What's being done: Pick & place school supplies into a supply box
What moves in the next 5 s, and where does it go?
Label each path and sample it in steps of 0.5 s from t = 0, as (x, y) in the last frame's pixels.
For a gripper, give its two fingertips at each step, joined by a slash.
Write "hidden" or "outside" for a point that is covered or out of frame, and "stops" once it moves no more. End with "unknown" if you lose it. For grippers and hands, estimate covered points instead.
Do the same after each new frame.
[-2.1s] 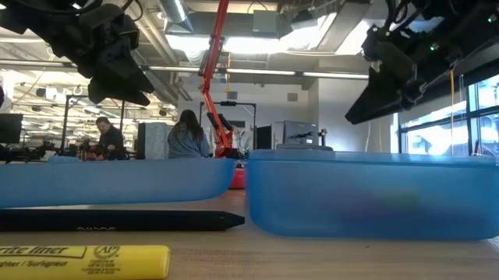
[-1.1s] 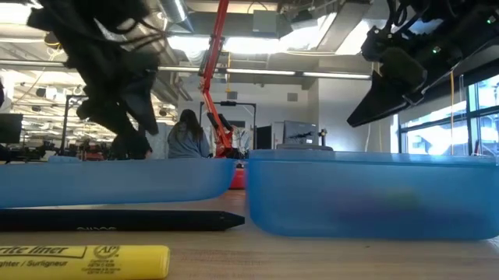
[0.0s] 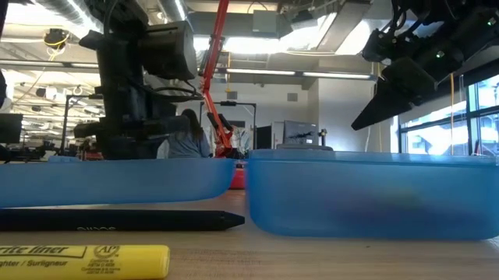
black pen: hidden hidden hidden (204, 107) (275, 121) hidden hidden hidden hidden hidden hidden
robot's left gripper: (125, 191)/(138, 193) (131, 191)/(135, 192) (139, 172)/(142, 172) (204, 109)/(207, 105) (279, 128)/(284, 124) (309, 167)/(317, 163) (304, 170)/(322, 161) (238, 113)/(261, 101) (58, 113)/(86, 116) outside outside/(23, 182)
robot's right gripper: (354, 127)/(355, 126) (356, 129)/(356, 128) (358, 130)/(358, 130) (362, 134)/(361, 133) (361, 135)/(359, 132) (364, 139)/(359, 134) (375, 147)/(368, 143) (376, 147)/(369, 143) (376, 147)/(369, 143) (374, 146)/(367, 141) (371, 144)/(364, 140)

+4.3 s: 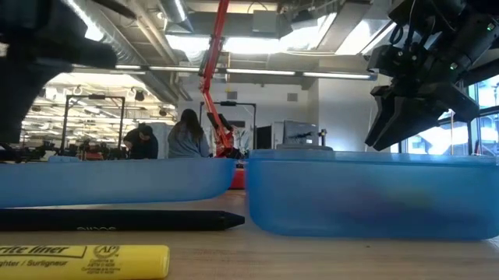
gray marker: hidden hidden hidden hidden hidden (214, 96) (254, 118) (293, 140) hidden hidden hidden
robot's left gripper: outside/(3, 137) outside/(22, 168) outside/(19, 199) outside/(4, 201) (30, 163)/(36, 164) (264, 95)/(268, 92) (309, 141)/(314, 138) (306, 141)/(316, 136) (304, 136)/(314, 130) (227, 114)/(247, 107) (99, 105)/(119, 106)
robot's right gripper: (375, 147)/(368, 143) (371, 144)/(365, 140) (371, 144)/(364, 140) (371, 144)/(364, 140) (371, 144)/(364, 140) (384, 153)/(376, 147) (385, 154)/(377, 148) (385, 154)/(377, 148) (386, 154)/(377, 148) (386, 154)/(378, 149) (381, 151)/(373, 146)

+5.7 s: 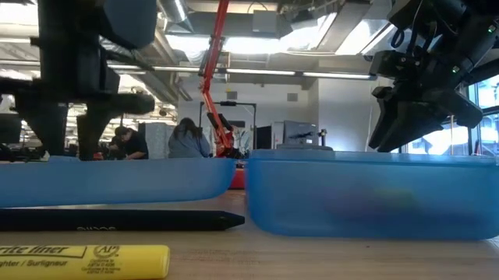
small pale eraser: hidden hidden hidden hidden hidden (243, 90) (305, 106) (316, 145) (318, 145) hidden hidden
robot's left gripper: (62, 164)/(85, 166) (57, 183)/(80, 186) (53, 192)/(77, 194) (65, 193)/(71, 194) (76, 178)/(80, 179) (210, 114)/(214, 112) (320, 110)/(324, 107) (320, 147)/(327, 143) (317, 147)/(333, 137) (301, 55)/(315, 28) outside
robot's right gripper: (380, 150)/(372, 145) (379, 150)/(371, 145) (379, 150)/(371, 145) (382, 151)/(373, 146) (382, 151)/(373, 146) (390, 156)/(380, 151) (390, 157)/(381, 151) (391, 157)/(382, 152) (391, 157)/(382, 152) (391, 157)/(381, 152) (385, 153)/(376, 149)

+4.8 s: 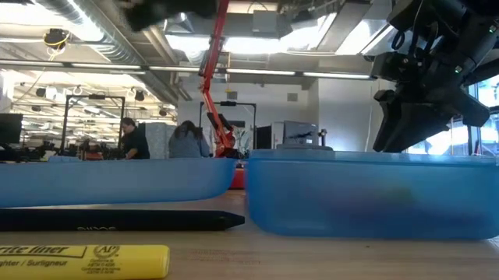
yellow highlighter: (70, 262) (70, 262) (70, 262) (70, 262) (58, 271) (58, 198) (155, 64) (274, 109) hidden hidden hidden
robot's left gripper: (219, 4)/outside outside outside outside outside outside outside (270, 122)/(280, 118) (309, 168)/(322, 163) (317, 165)/(340, 156) (224, 119)/(245, 117)
robot's right gripper: (385, 153)/(376, 149) (380, 150)/(373, 147) (374, 145)/(368, 143) (370, 142)/(364, 140) (369, 142)/(364, 139) (370, 142)/(364, 139) (370, 142)/(364, 139) (369, 141)/(364, 139) (365, 138)/(360, 136) (348, 124)/(346, 123) (317, 119)/(316, 119)

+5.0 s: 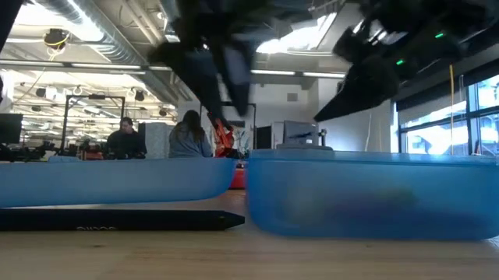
yellow highlighter: hidden hidden hidden hidden hidden (353, 44) (352, 72) (349, 118) hidden hidden hidden
robot's left gripper: (224, 119)/(245, 117) (183, 67)/(196, 70) (180, 69)/(192, 72) (178, 71)/(191, 73) (177, 69)/(189, 71) (162, 54)/(177, 55) (166, 46)/(182, 42) (170, 45)/(188, 36) (171, 45)/(189, 36) (186, 39)/(204, 27) (294, 1)/outside
robot's right gripper: (317, 119)/(316, 119) (294, 171)/(295, 169) (296, 175)/(299, 174) (303, 190)/(305, 189) (305, 186)/(304, 185) (304, 96)/(302, 97) outside (350, 118)/(338, 116) (356, 155)/(333, 149) (330, 88)/(305, 89) (328, 94)/(320, 98)

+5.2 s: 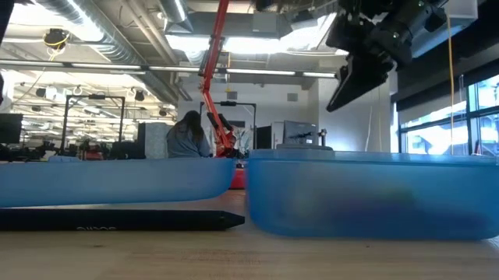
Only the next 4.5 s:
robot's left gripper: outside outside (184, 11)/outside (181, 11)/outside (181, 11)/outside (180, 20)/(165, 2) stops
robot's right gripper: (335, 107)/(330, 109) (330, 126)/(328, 127) (317, 161)/(321, 160) (318, 177)/(321, 176) (321, 186)/(323, 185) (321, 183)/(322, 183) (316, 161)/(316, 162) (306, 113)/(306, 113) (356, 140)/(346, 146) (377, 183)/(357, 182)

